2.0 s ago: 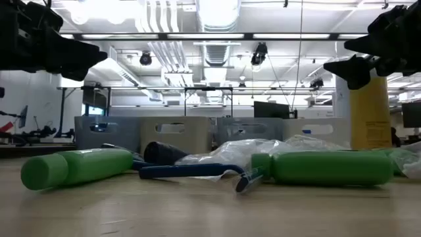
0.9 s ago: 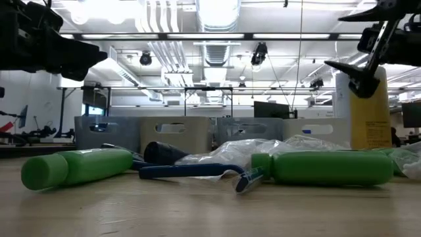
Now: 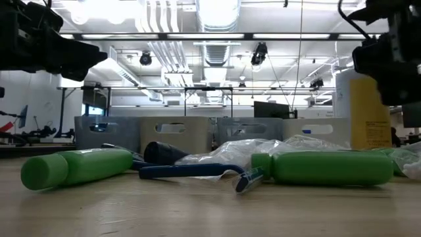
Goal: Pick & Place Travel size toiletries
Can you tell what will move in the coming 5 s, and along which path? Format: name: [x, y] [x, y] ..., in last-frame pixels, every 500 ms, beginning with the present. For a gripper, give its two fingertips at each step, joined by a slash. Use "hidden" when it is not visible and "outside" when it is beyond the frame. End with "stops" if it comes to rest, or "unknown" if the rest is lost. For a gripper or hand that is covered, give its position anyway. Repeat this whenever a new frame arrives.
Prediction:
green bottle: [385, 162] [385, 162] [385, 162] [385, 162] [385, 162] [382, 149] [376, 116] [328, 77] [312, 95] [316, 126] hidden
clear plastic bag: [408, 161] [408, 161] [408, 161] [408, 161] [408, 161] [409, 159] [413, 156] stops
robot's right gripper: [350, 18]/[359, 66] [368, 73]/[402, 109] [347, 119]/[402, 140] [344, 166]/[407, 170] [360, 171]/[409, 169] [373, 176]/[395, 174] [358, 138]/[370, 140] [301, 72]/[312, 78] [299, 98]/[309, 100] [301, 125]/[315, 125] [295, 116]/[315, 117]

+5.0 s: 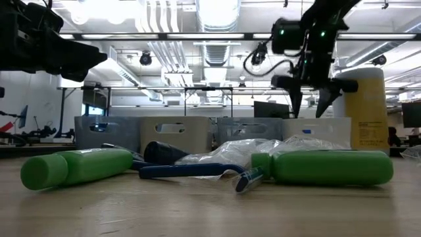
green bottle: [324, 168] [324, 168] [324, 168] [324, 168] [324, 168] [324, 168] [322, 165] [324, 173] [317, 172] [312, 170] [312, 170]
blue razor: hidden hidden hidden hidden hidden hidden hidden [339, 170] [324, 146] [303, 104] [273, 45]
robot's right gripper: [295, 116]/[315, 117] [288, 77]/[307, 85] [300, 74]/[308, 81] [312, 83]/[309, 89] [360, 87]/[340, 97] [347, 112]/[316, 120] [358, 153]/[328, 150] [350, 174]/[330, 168] [344, 181]/[342, 181] [301, 96]/[301, 98] [262, 50]/[263, 51]

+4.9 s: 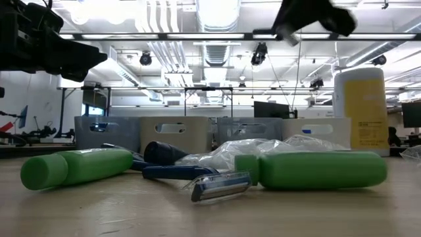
blue razor: [276, 34] [258, 89] [249, 129] hidden hidden hidden hidden hidden hidden hidden hidden
robot's left gripper: [105, 64]/[97, 59] [105, 64]/[97, 59] [105, 64]/[97, 59] [105, 64]/[97, 59] [105, 64]/[97, 59] [105, 64]/[97, 59] [105, 64]/[97, 59] [106, 65]/[99, 60] [107, 58]/[100, 48] [107, 48]/[104, 31] [109, 51]/[106, 35]
robot's right gripper: [271, 40]/[272, 41] [238, 107]/[240, 108] [235, 130]/[242, 133] [232, 86]/[246, 94] [247, 57]/[260, 72] [271, 35]/[277, 55] outside/[259, 11] outside/[262, 24] outside/[258, 10] outside/[258, 19] [247, 2]/[259, 35]

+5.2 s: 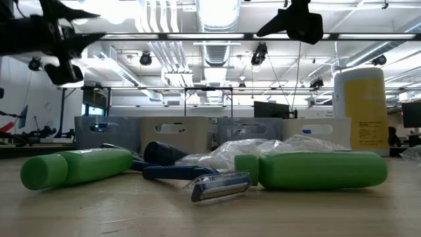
dark navy tube: [126, 155] [126, 155] [126, 155] [126, 155] [126, 155] [126, 156] [127, 150] [129, 121] [131, 81] [122, 106] [112, 128]
dark navy tube: [169, 155] [169, 155] [169, 155] [169, 155] [169, 155] [169, 155] [175, 149] [178, 149] [174, 156] stops
robot's left gripper: [108, 41]/[106, 25] [126, 46]/[127, 27] [122, 65]/[120, 52] [126, 111]/[113, 104] [121, 142]/[102, 142] [117, 155]/[101, 156] [116, 159]/[106, 160] [108, 105]/[106, 99] [123, 68]/[132, 62] [114, 120]/[124, 116] [115, 130]/[129, 125]
robot's right gripper: [247, 2]/[258, 34] outside/[264, 32] [282, 18]/[286, 54] [277, 25]/[285, 58] [276, 30]/[285, 60] [276, 29]/[285, 60] [277, 31]/[285, 60] [276, 29]/[288, 55] [265, 26]/[283, 49] [261, 27]/[282, 50] [261, 27]/[284, 51]

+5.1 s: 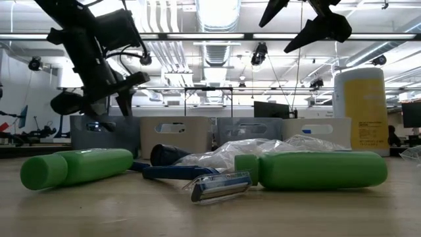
dark navy tube: [174, 157] [174, 157] [174, 157] [174, 157] [174, 157] [174, 157] [174, 157] [174, 157] [174, 157] [173, 158] [167, 119]
robot's left gripper: [115, 130]/[131, 124] [114, 106]/[132, 99] [130, 77]/[147, 68] [135, 63]/[145, 48] [127, 57]/[132, 40] [124, 61]/[128, 43] [101, 65]/[98, 42] [135, 116]/[145, 99] [163, 135]/[178, 132] [159, 160]/[172, 163] [163, 146]/[170, 147]
robot's right gripper: [261, 27]/[284, 51] [263, 29]/[283, 50] [263, 28]/[283, 51] [264, 29]/[283, 50] [263, 28]/[282, 50] [263, 29]/[282, 50] [270, 26]/[284, 50] [270, 27]/[284, 51] [270, 27]/[285, 52] [272, 29]/[286, 53] [277, 35]/[291, 57]

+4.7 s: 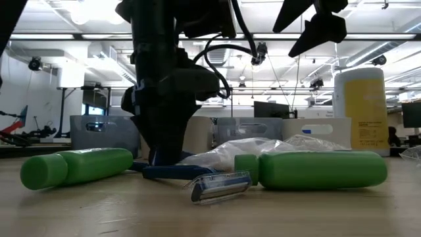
dark navy tube: [173, 158] [162, 93] [139, 58] [113, 118] hidden hidden hidden hidden hidden hidden hidden
robot's left gripper: [161, 162]/[171, 164] [143, 116]/[149, 115] [127, 61]/[136, 59] [106, 118]/[118, 116] [125, 99]/[142, 92] [106, 48]/[88, 30] [98, 105]/[74, 104] [106, 128]/[83, 130] [105, 130]/[81, 130] [106, 151]/[81, 152] [96, 166]/[85, 167]
robot's right gripper: [275, 33]/[290, 56] [279, 33]/[293, 56] [275, 28]/[293, 51] [273, 28]/[293, 52] [274, 28]/[294, 52] [280, 25]/[296, 52] [282, 20]/[298, 49] [278, 23]/[297, 51] stops

